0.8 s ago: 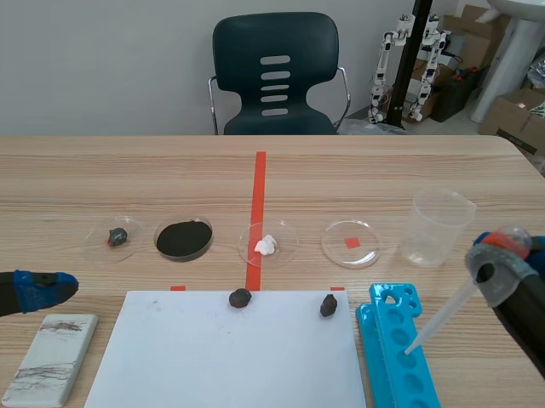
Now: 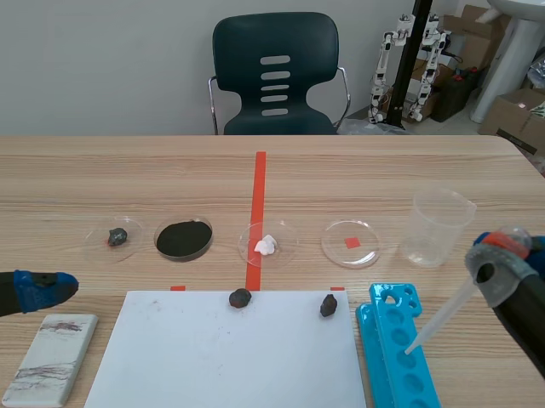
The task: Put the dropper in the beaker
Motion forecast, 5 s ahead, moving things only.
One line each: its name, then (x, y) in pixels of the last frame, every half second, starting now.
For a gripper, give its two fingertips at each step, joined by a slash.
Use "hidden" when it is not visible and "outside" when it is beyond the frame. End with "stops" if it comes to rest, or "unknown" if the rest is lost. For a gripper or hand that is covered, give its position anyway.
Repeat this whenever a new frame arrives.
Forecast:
clear plastic dropper with red band: (473, 282) (465, 277) (490, 167) (512, 140) (492, 162) (472, 183) (454, 198) (438, 203) (422, 208) stops
robot's right gripper: (483, 251)/(485, 249) (474, 251)/(476, 248) (491, 149)/(494, 147) (525, 111)/(528, 110) (499, 95)/(501, 95) (473, 153)/(475, 153) (464, 169)/(469, 167) (457, 183)/(477, 178) (434, 186)/(501, 170) (431, 190)/(508, 172) (431, 188)/(507, 169)

